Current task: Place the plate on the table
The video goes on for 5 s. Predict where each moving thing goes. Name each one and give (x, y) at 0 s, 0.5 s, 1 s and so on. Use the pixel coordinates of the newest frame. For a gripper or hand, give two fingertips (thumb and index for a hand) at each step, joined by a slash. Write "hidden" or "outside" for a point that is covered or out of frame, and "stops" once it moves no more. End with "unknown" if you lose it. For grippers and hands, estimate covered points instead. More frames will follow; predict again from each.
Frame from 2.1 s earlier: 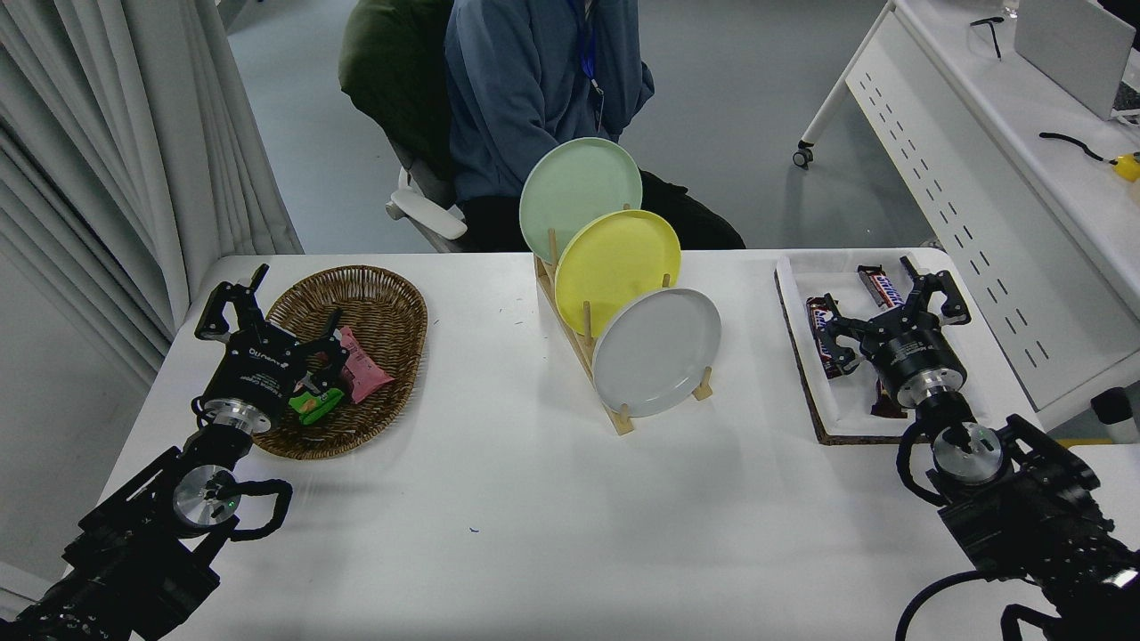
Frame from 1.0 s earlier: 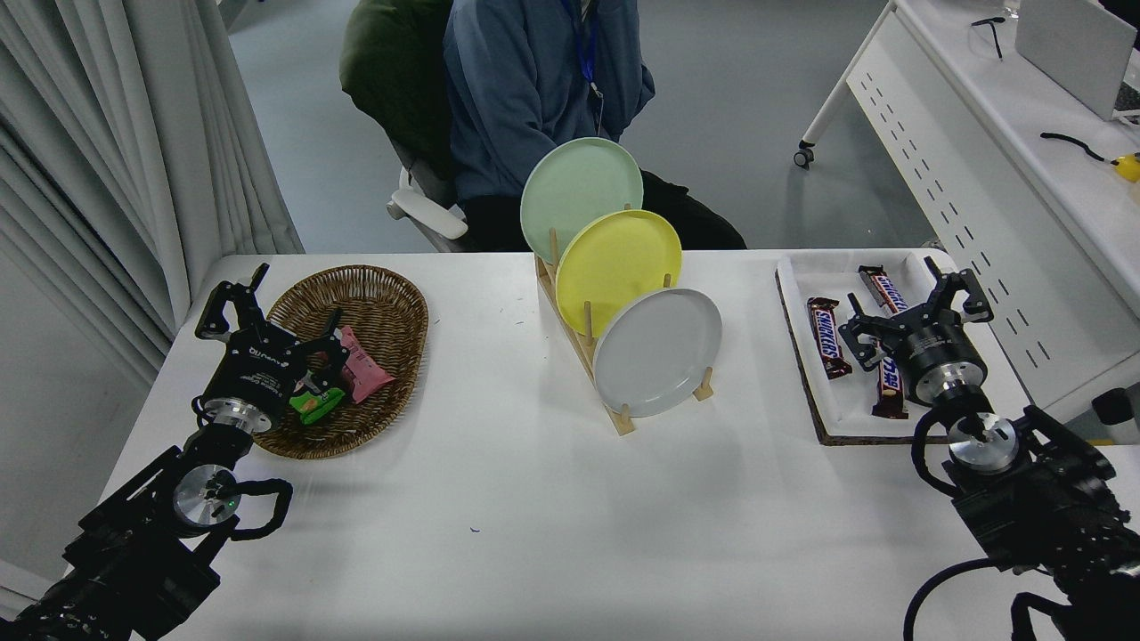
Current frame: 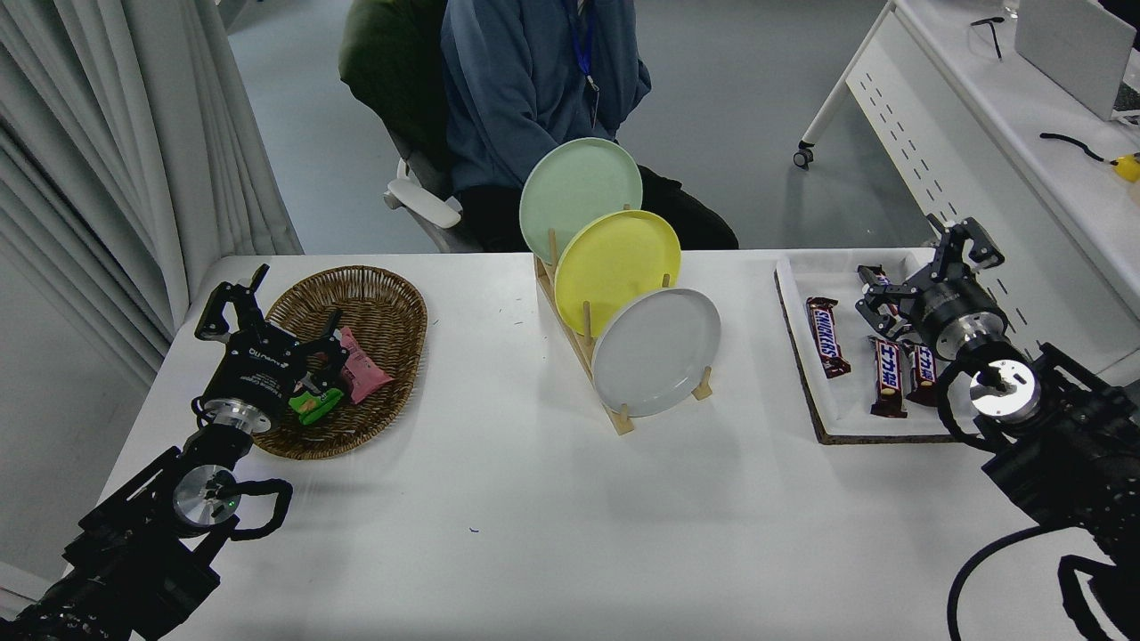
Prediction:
right gripper: (860, 269)/(930, 217) (852, 265)/(893, 196) (838, 321)/(854, 243) (823, 348)/(839, 268) (758, 318)/(774, 234) (710, 320)/(709, 236) (682, 323)/(668, 244) (657, 322)/(643, 247) (647, 327)/(637, 256) (641, 315)/(635, 261) (641, 313)/(635, 273)
human hand on the right: outside outside (631, 68)/(636, 80) outside outside (689, 146)/(700, 153) outside outside outside outside outside

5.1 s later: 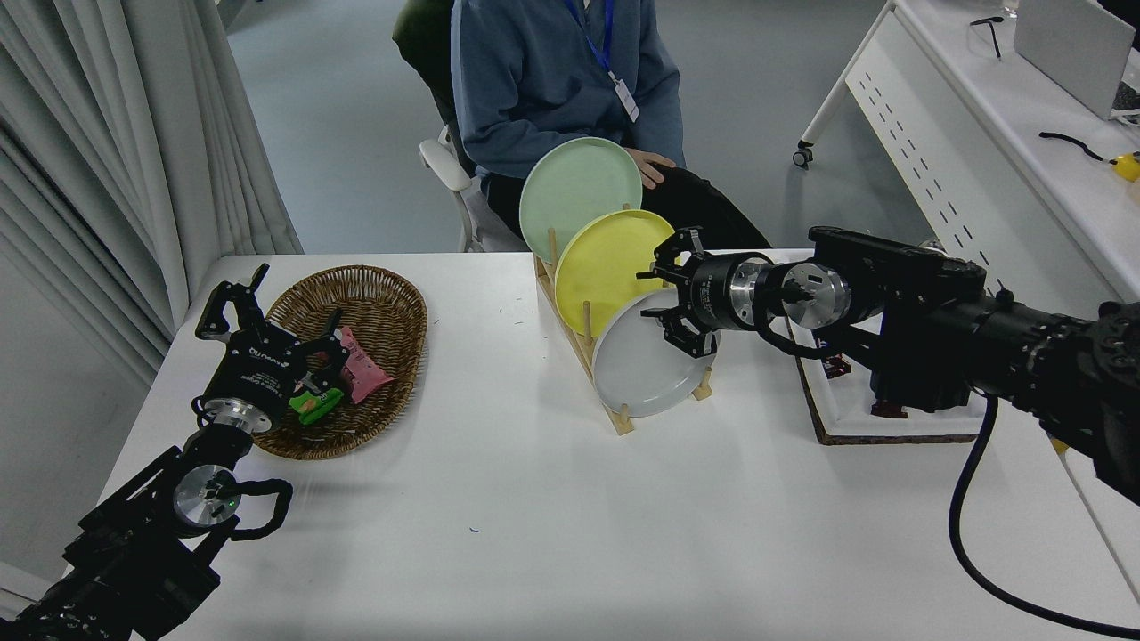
grey plate: (655, 353) (655, 353) (655, 353) (655, 353) (653, 354) (654, 345) (654, 299) (629, 247) (596, 259) (583, 391) (563, 474)
right gripper: (641, 313)/(636, 276) (638, 309)/(635, 282) (639, 306)/(637, 284) (641, 303)/(639, 285) (642, 301)/(641, 287) (648, 285)/(648, 275) (655, 231)/(655, 222) (648, 175)/(648, 166) (632, 188)/(634, 179) (615, 321)/(622, 312) (589, 397)/(598, 390)

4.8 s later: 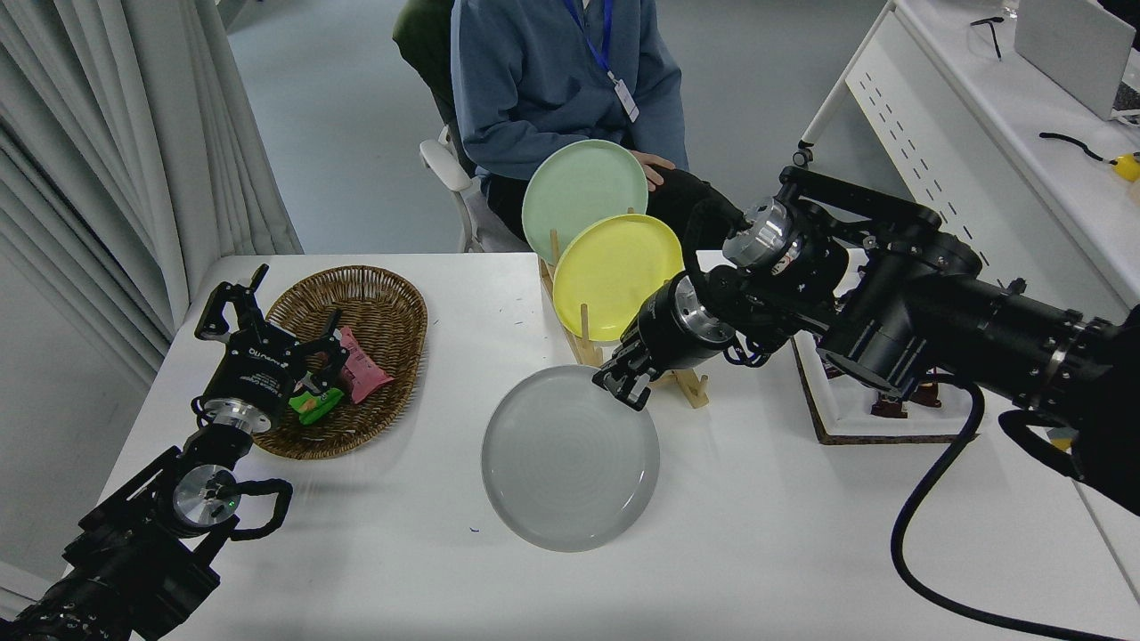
grey plate: (570, 458) (552, 502) (557, 525) (578, 525) (583, 524) (586, 531) (584, 532) (586, 534) stops
right gripper: (595, 381)/(604, 374) (579, 423)/(588, 416) (591, 457)/(598, 448) (615, 463)/(621, 454) (623, 466)/(629, 458) (627, 475)/(632, 466) (627, 475)/(632, 467) (629, 477)/(632, 468) (628, 485)/(632, 475) (598, 487)/(604, 474) (587, 445)/(591, 389)

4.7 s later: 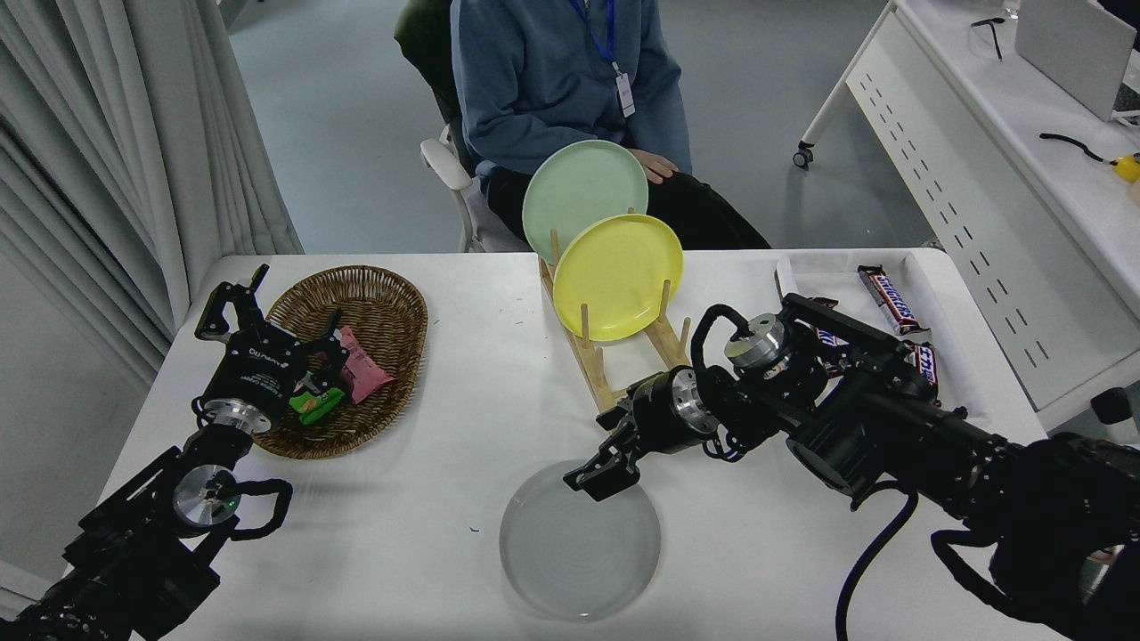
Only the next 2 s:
right gripper: (566, 483)/(577, 467) (602, 419)/(600, 336) (677, 261)/(710, 186) (773, 214)/(832, 145) (830, 271)/(901, 214)

